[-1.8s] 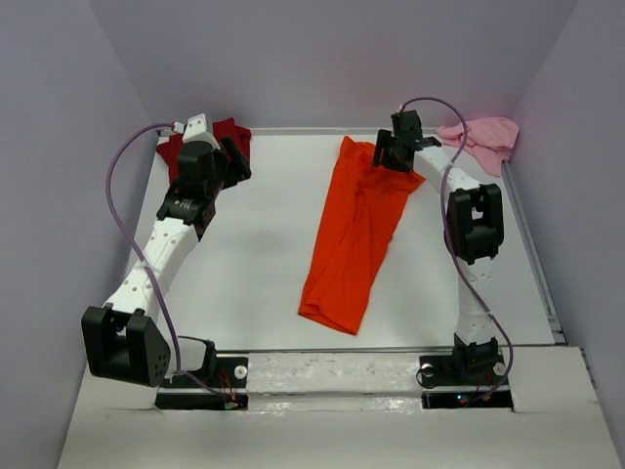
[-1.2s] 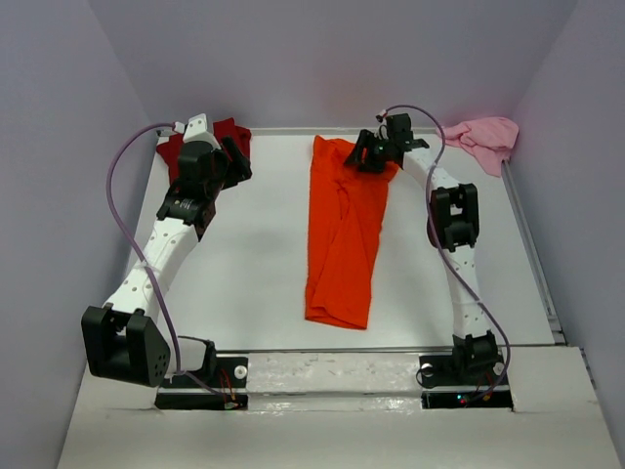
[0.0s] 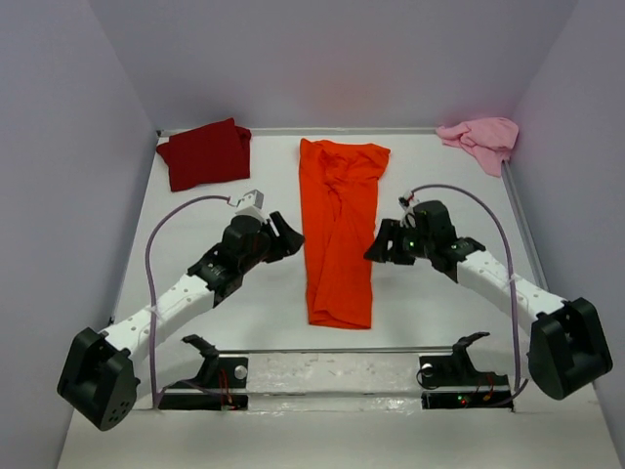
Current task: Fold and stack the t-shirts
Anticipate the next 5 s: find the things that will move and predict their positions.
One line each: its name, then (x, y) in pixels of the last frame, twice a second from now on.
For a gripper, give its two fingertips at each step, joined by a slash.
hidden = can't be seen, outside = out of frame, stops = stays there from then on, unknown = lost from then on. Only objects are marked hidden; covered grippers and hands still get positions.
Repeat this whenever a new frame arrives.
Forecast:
orange t-shirt: (340, 227) (340, 227) (340, 229) (340, 230) (340, 230) (339, 233) (339, 237) (339, 238) (338, 224) (337, 218) (337, 214)
robot's left gripper: (285, 241)/(303, 236) (302, 290)/(319, 286) (313, 319)/(332, 317) (309, 323)/(328, 320) (304, 323)/(322, 319) (320, 319)/(320, 319) (316, 328)/(316, 328) (316, 322)/(316, 322) (311, 285)/(311, 285) (305, 251)/(305, 251) (309, 236)/(309, 236)
robot's right gripper: (362, 257)/(378, 258) (376, 286)/(392, 290) (365, 308)/(382, 311) (351, 311)/(367, 312) (352, 317)/(369, 318) (364, 321)/(364, 321) (367, 322)/(367, 322) (371, 314)/(371, 314) (365, 281)/(365, 281) (359, 251)/(359, 251) (360, 242)/(360, 242)

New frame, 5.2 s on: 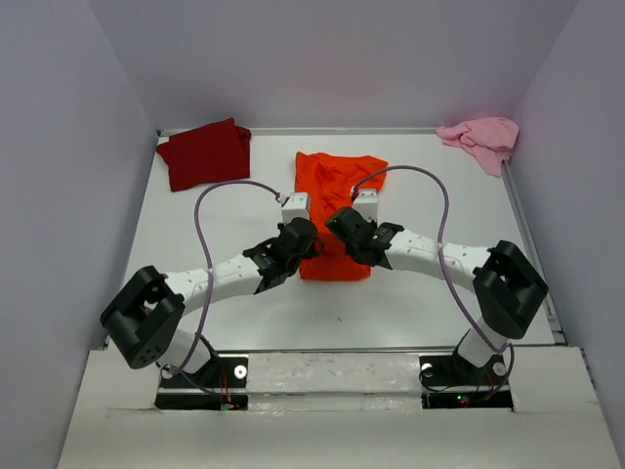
orange t-shirt: (337, 214) (337, 211) (337, 211) (337, 211) (337, 211) (337, 211) (337, 211) (342, 206) (347, 203) stops
robot's left gripper: (310, 237)/(310, 237) (313, 223)/(313, 223) (292, 214)/(315, 212) (251, 155)/(278, 151) (236, 165)/(266, 160) (235, 164)/(265, 159) (235, 164)/(266, 159) (237, 164)/(267, 159) (238, 164)/(268, 160) stops
robot's right gripper: (361, 241)/(361, 241) (362, 227)/(362, 227) (361, 230)/(376, 229) (345, 221)/(363, 217) (323, 247)/(343, 241) (322, 246)/(342, 240) (319, 229)/(339, 221) (329, 221)/(349, 215) (332, 202)/(353, 195) (328, 244)/(346, 236) (323, 243)/(341, 235)

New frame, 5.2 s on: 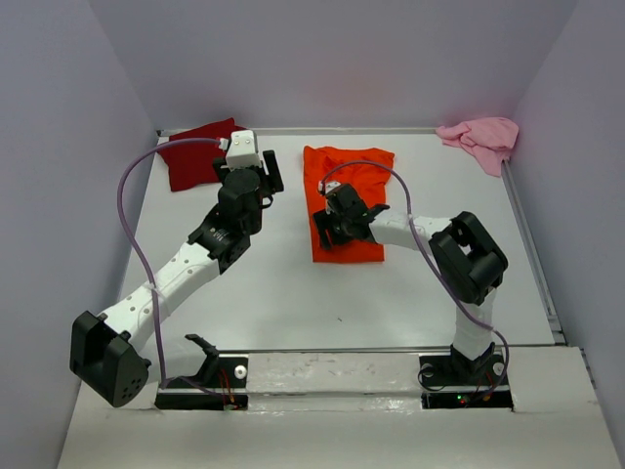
orange t-shirt: (347, 203) (350, 196) (352, 191) (335, 223) (329, 236) (327, 241) (328, 241) (328, 240) (328, 240) stops
robot's right gripper: (323, 242)/(341, 234) (326, 235)/(344, 227) (329, 229)/(348, 221) (304, 268)/(323, 260) (287, 290)/(307, 281) (295, 287)/(314, 277) (298, 281)/(319, 271) (304, 275)/(325, 266) (306, 276)/(326, 267) (309, 264)/(330, 254) (320, 241)/(341, 233)

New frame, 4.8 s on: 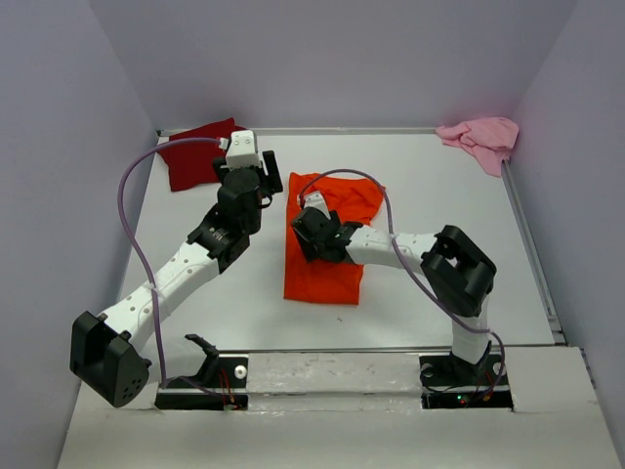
orange t-shirt: (329, 236) (330, 233) (330, 233) (330, 232) (331, 232) (331, 232) (331, 232) (331, 233) (334, 256) (335, 262) (330, 245)
robot's left gripper: (241, 167)/(271, 164) (241, 167)/(272, 164) (242, 167)/(273, 164) (275, 210)/(298, 206) (290, 287)/(310, 284) (281, 290)/(302, 286) (286, 284)/(305, 280) (296, 285)/(296, 285) (312, 316)/(312, 316) (323, 321)/(323, 321) (306, 279)/(306, 279)
robot's right gripper: (313, 248)/(334, 239) (325, 230)/(346, 222) (317, 215)/(338, 205) (343, 246)/(364, 241) (350, 292)/(380, 287) (346, 293)/(376, 289) (343, 290)/(368, 287) (352, 290)/(352, 290) (366, 309)/(366, 309) (378, 303)/(378, 303) (374, 272)/(374, 272)

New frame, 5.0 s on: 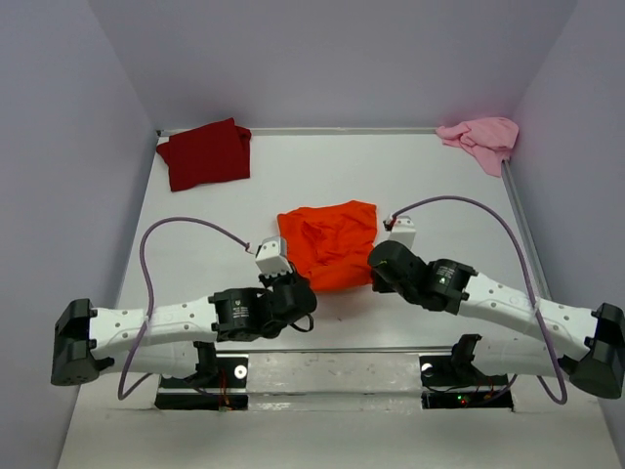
orange t-shirt: (330, 245) (329, 240) (327, 232) (323, 227) (322, 225) (321, 224) (324, 229) (319, 279) (320, 280) (316, 277) (317, 275)
robot's left gripper: (306, 279)/(306, 279) (297, 245)/(297, 245) (292, 222)/(292, 222) (275, 213)/(298, 206) (274, 166)/(304, 160) (246, 164)/(276, 160) (236, 159)/(267, 153) stops
robot's right gripper: (374, 272)/(374, 272) (362, 241)/(362, 241) (353, 204)/(353, 204) (335, 213)/(359, 207) (339, 195)/(365, 191) (327, 210)/(349, 204) (326, 231)/(347, 228) (321, 281)/(344, 278) (320, 279)/(344, 275) (319, 272)/(343, 267) (315, 257)/(340, 251)

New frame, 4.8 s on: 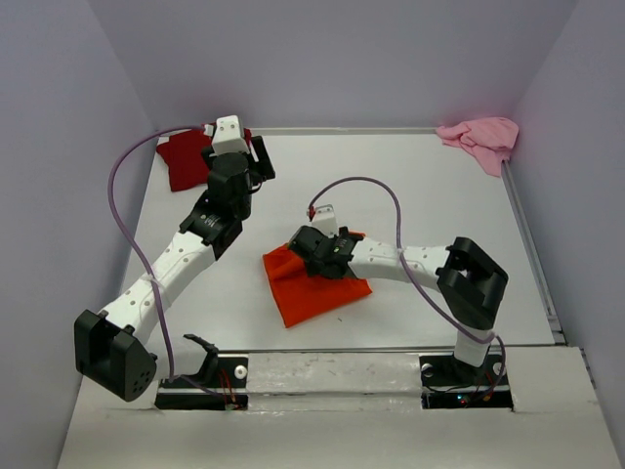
orange t-shirt: (316, 277) (317, 274) (317, 256) (336, 236) (344, 228) (344, 228) (342, 226) (340, 223) (343, 226) (345, 229) (346, 231)
robot's left gripper: (233, 157)/(263, 151) (234, 157)/(264, 152) (235, 157)/(265, 152) (237, 157)/(267, 153) (239, 159)/(269, 155) (241, 161)/(271, 157) (242, 162)/(272, 158) (241, 162)/(270, 158) (264, 211)/(287, 204) (274, 233)/(296, 222) (288, 249)/(307, 237)
robot's right gripper: (317, 263)/(342, 257) (320, 246)/(343, 240) (319, 232)/(341, 227) (350, 210)/(372, 207) (339, 188)/(364, 180) (330, 266)/(347, 249) (318, 259)/(334, 241) (319, 249)/(319, 249) (329, 251)/(329, 251) (334, 251)/(334, 251) (335, 248)/(335, 248)

